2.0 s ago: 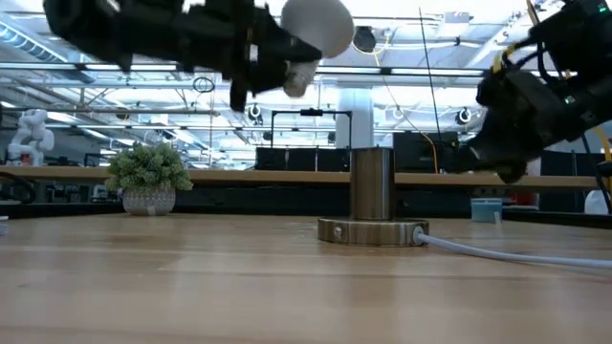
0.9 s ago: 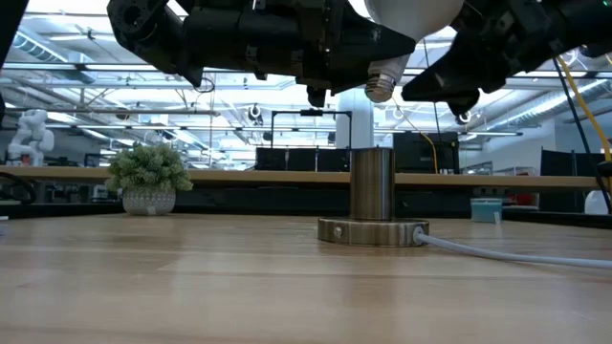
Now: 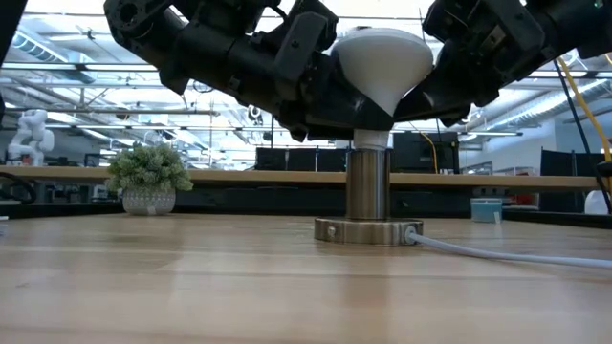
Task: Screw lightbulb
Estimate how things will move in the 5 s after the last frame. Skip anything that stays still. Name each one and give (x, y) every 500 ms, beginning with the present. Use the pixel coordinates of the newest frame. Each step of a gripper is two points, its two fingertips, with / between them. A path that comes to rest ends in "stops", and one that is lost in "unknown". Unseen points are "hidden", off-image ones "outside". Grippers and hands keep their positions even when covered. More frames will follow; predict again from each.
robot's left gripper: (383, 136)/(392, 127) (382, 140)/(391, 129) (377, 152)/(385, 141) (377, 154)/(386, 140) (376, 155)/(385, 141) (377, 153)/(386, 139) (376, 154)/(391, 132) (375, 154)/(391, 132) (375, 154)/(390, 132) (368, 164)/(383, 144) (361, 147)/(371, 127)

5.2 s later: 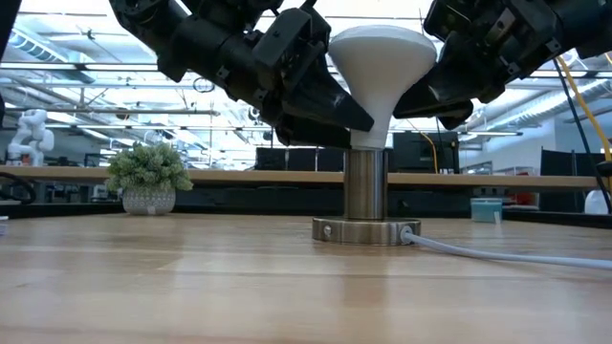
white light bulb: (378, 81) (381, 81) (387, 82) (540, 150) hidden hidden hidden hidden hidden hidden hidden
robot's left gripper: (360, 148)/(369, 129) (359, 149)/(369, 130) (360, 148)/(370, 128) (360, 149)/(372, 128) (354, 157)/(366, 141) (354, 157)/(366, 141) (353, 158)/(366, 140) (354, 157)/(367, 139) (353, 135)/(365, 113) (345, 146)/(356, 125) (346, 143)/(355, 120)
robot's right gripper: (396, 107)/(394, 111) (399, 105)/(398, 110) (390, 107)/(389, 109) (385, 112)/(385, 112) (435, 108)/(435, 108) (458, 104)/(458, 104) (459, 105)/(459, 105) (461, 102)/(461, 102) (480, 63)/(480, 63) outside outside

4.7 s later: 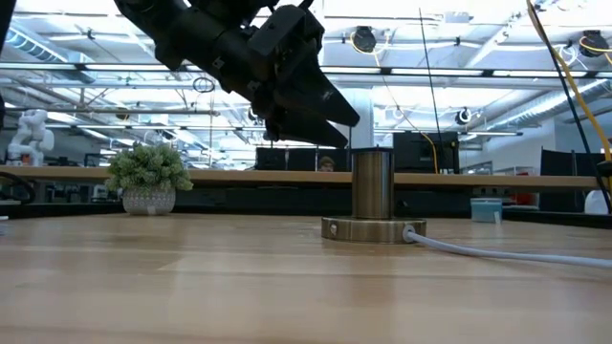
white light bulb: hidden hidden hidden (569, 183) (528, 185) (504, 186) (505, 186) (502, 171) (497, 132) (467, 155) (437, 179)
robot's right gripper: outside outside outside outside (565, 45)/(564, 45) (510, 50)/(499, 62) (502, 81)/(477, 100) (488, 130)/(474, 134) (493, 76)/(482, 86) (460, 26)/(461, 33) (448, 132)/(457, 136)

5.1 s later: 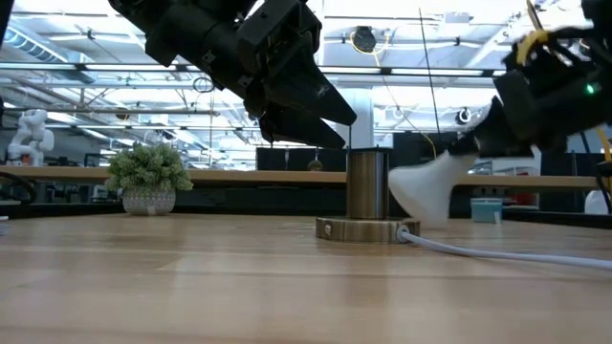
white light bulb: (431, 183) (439, 194) (449, 199) (446, 199) (435, 198) (410, 139) (369, 54) (326, 41) (324, 64) (324, 84) (331, 86)
metal lamp base with cord: (368, 202) (367, 202) (361, 202) (354, 203) (348, 203) (345, 202) (346, 202) (345, 202) (341, 202) (337, 202) (334, 202)
robot's left gripper: (342, 147)/(352, 123) (342, 147)/(352, 123) (342, 147)/(352, 123) (342, 147)/(352, 124) (337, 154)/(348, 133) (320, 167)/(334, 159) (328, 119)/(337, 99) (278, 112)/(277, 83) (303, 141)/(307, 111) (317, 116)/(318, 86) (315, 120)/(314, 92)
robot's right gripper: (453, 151)/(460, 155) (473, 206)/(477, 208) (490, 204)/(488, 210) (481, 191)/(473, 195) (450, 222)/(445, 224) (434, 174)/(434, 176) (361, 67)/(363, 80) (304, 79)/(307, 93) (301, 105)/(304, 116) (306, 125)/(310, 136) (308, 124)/(311, 134)

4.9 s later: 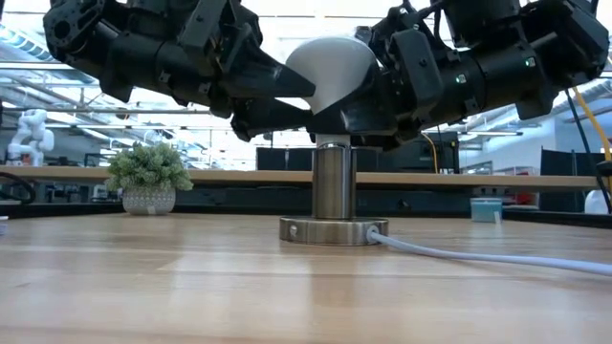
white light bulb: (332, 88) (326, 80) (320, 79) (319, 83) (330, 81) (331, 79) (341, 81) (348, 83) (346, 83) (345, 83) (346, 89)
metal lamp base with cord: (334, 202) (336, 202) (337, 202) (336, 202) (336, 202) (338, 202) (347, 202) (348, 202) (348, 202) (348, 202) (378, 202)
robot's left gripper: (315, 121)/(314, 92) (314, 117)/(310, 86) (312, 113)/(305, 79) (313, 116)/(310, 89) (312, 110)/(310, 95) (312, 110)/(310, 95) (316, 100)/(313, 84) (316, 98)/(314, 82) (315, 101)/(313, 85) (314, 104)/(312, 87) (336, 128)/(338, 114)
robot's right gripper: (308, 124)/(311, 135) (312, 132)/(313, 135) (310, 126)/(312, 130) (310, 125)/(311, 129) (310, 125)/(311, 129) (315, 108)/(316, 115) (326, 126)/(327, 132) (333, 144)/(334, 148) (333, 141)/(334, 146) (329, 131)/(330, 137) (329, 131)/(330, 137)

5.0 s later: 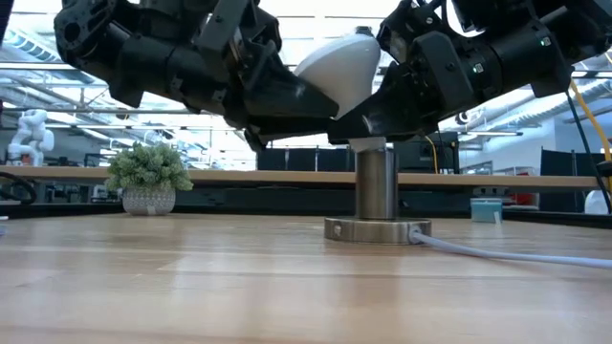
white light bulb: (346, 89) (356, 87) (359, 85) (366, 83) (378, 84) (384, 86) (383, 91) (379, 92) (365, 112) (340, 155) (316, 197)
metal lamp base with cord: (378, 202) (379, 202) (384, 202) (389, 202) (394, 202) (390, 203) (383, 203) (376, 203) stops
robot's left gripper: (336, 128)/(338, 114) (339, 117)/(341, 101) (345, 107)/(348, 91) (348, 105)/(351, 90) (349, 103)/(352, 88) (354, 98)/(357, 83) (354, 99)/(357, 84) (354, 100)/(357, 84) (352, 104)/(355, 89) (350, 111)/(353, 97) (318, 132)/(320, 127)
robot's right gripper: (329, 131)/(330, 137) (333, 140)/(333, 145) (330, 121)/(329, 130) (349, 121)/(347, 130) (386, 145)/(379, 154) (383, 152)/(378, 155) (382, 154)/(378, 156) (380, 160)/(379, 164) (372, 153)/(371, 158) (373, 151)/(373, 156) (417, 102)/(413, 115)

